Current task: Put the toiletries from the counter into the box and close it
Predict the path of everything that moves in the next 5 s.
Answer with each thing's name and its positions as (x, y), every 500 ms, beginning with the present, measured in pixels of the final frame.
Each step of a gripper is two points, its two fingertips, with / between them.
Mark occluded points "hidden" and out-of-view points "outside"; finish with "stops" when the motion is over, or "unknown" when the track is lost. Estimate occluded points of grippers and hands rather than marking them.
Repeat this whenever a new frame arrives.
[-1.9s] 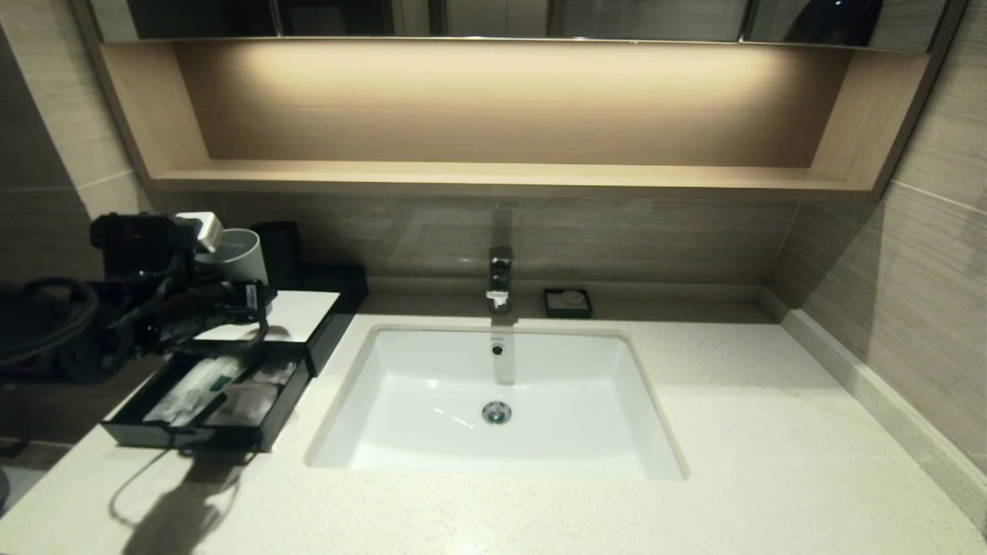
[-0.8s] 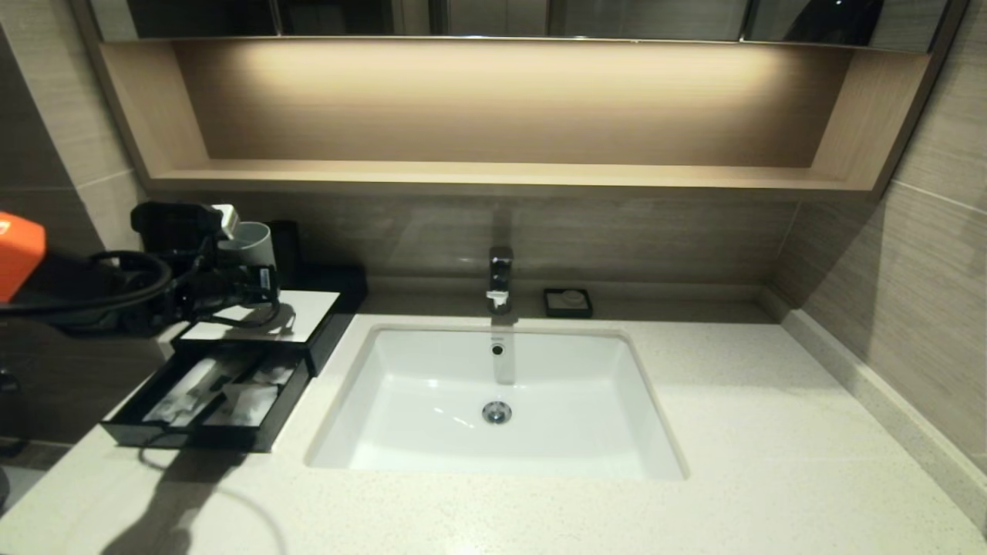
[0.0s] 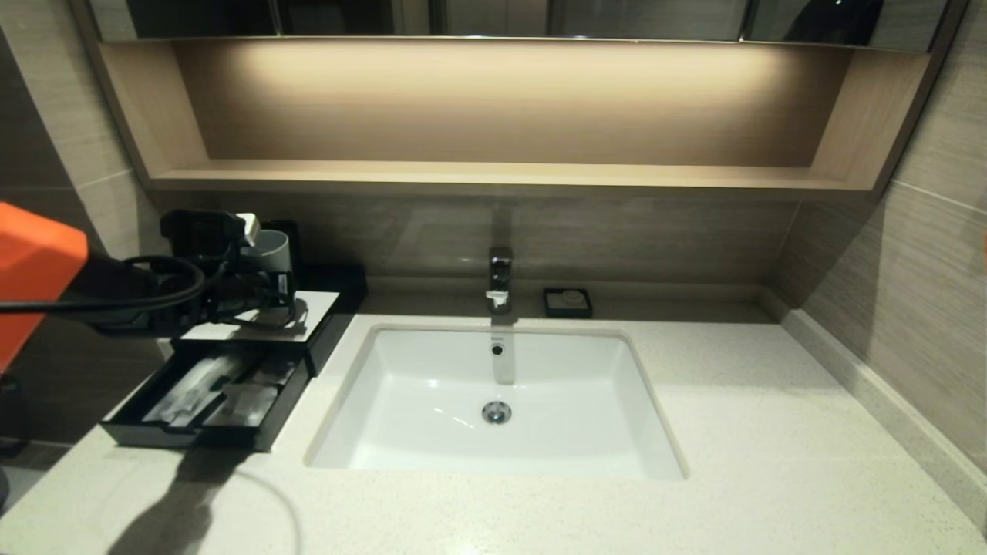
gray cup: (267, 273) (272, 275) (274, 277) (279, 279) (284, 281) stops
robot's left gripper: (253, 287)/(293, 286) (258, 286)/(297, 285) (262, 290)/(301, 288) (268, 292)/(306, 290) (273, 296)/(311, 294) (274, 298)/(312, 296) (275, 298)/(313, 295) (269, 296)/(318, 292) (265, 298)/(322, 293) stops

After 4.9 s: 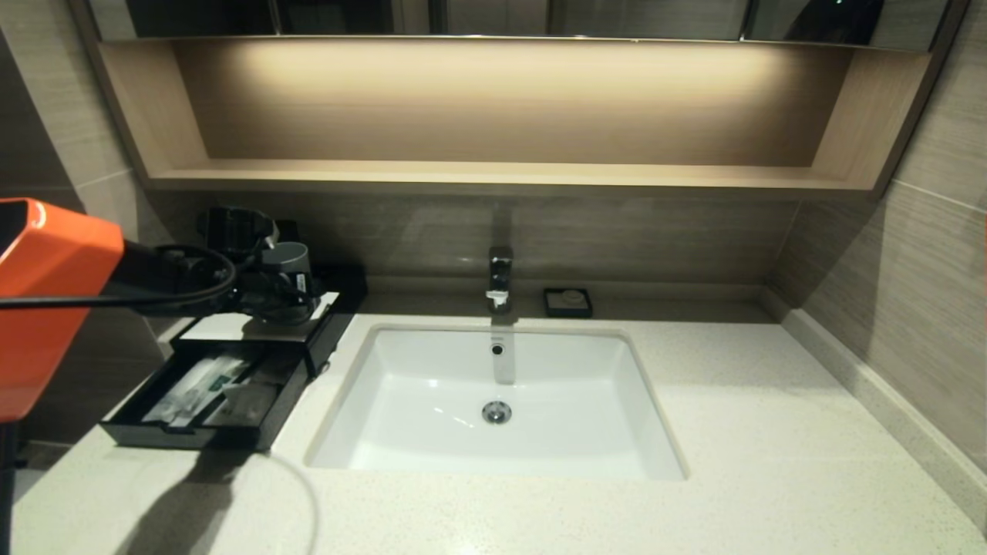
robot's left gripper: (261, 297)/(322, 291) (258, 298)/(320, 292) (247, 279)/(312, 272) (233, 285)/(302, 278) (211, 310)/(286, 302) (245, 309)/(276, 306) (271, 320)/(273, 319) (268, 316)/(270, 316) (250, 314)/(252, 314) stops

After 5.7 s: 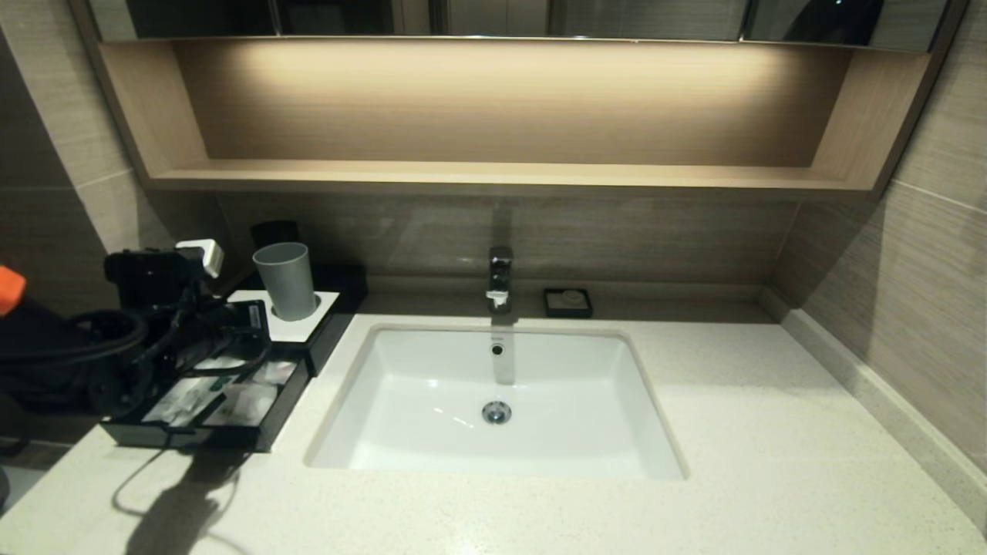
robot's left gripper: (247, 312)/(249, 312) (251, 314)/(253, 314) (259, 312)/(261, 312) (264, 314)/(265, 314) (268, 311)/(269, 311) (271, 307)/(273, 307) (276, 302)/(278, 302) (278, 300)/(279, 300) (274, 300)/(275, 300) (264, 308)/(266, 308) (263, 298)/(265, 298)

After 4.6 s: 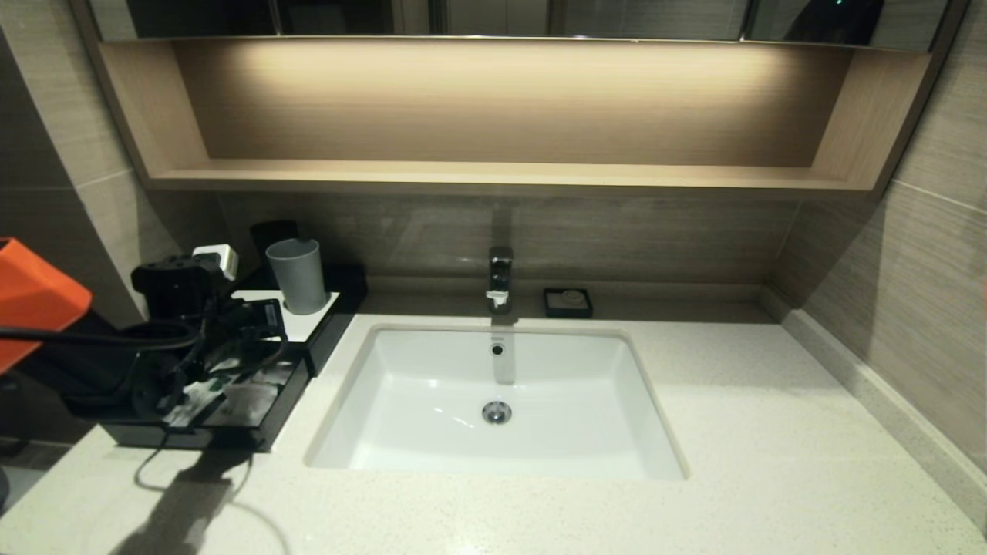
robot's left gripper: (263, 306)/(264, 306) (265, 299)/(266, 299) (274, 293)/(276, 293) (278, 293)/(280, 293) (282, 291)/(284, 290) (285, 291)/(287, 290) (286, 287)/(287, 287) (288, 286)/(289, 286) (291, 286)/(292, 285) (289, 282)/(291, 282) (281, 284)/(282, 284)

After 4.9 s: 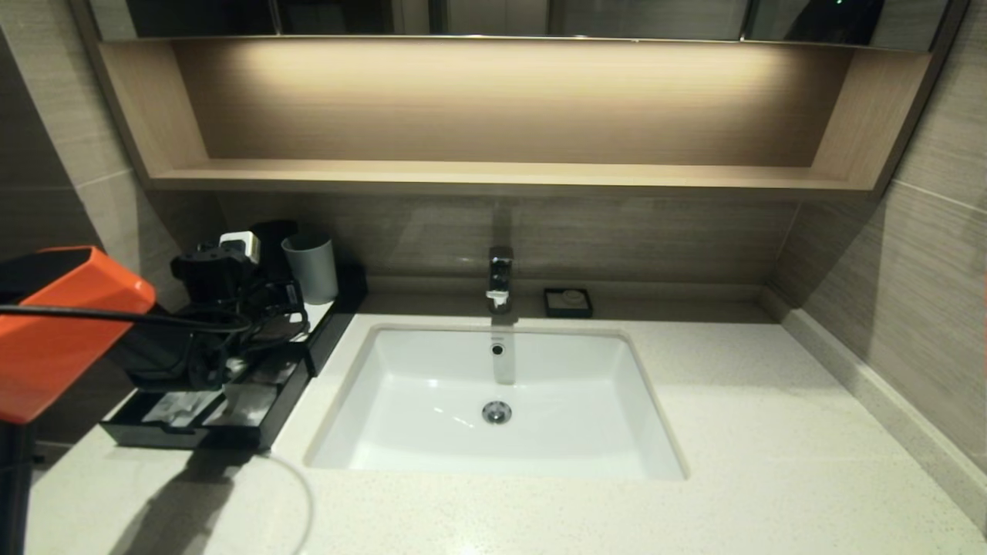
robot's left gripper: (282, 282)/(283, 282) (277, 289)/(278, 289) (282, 286)/(283, 286) (292, 288)/(294, 288) (302, 286)/(303, 286) (305, 282)/(307, 282) (309, 282)/(311, 282) (313, 275)/(314, 275) stops

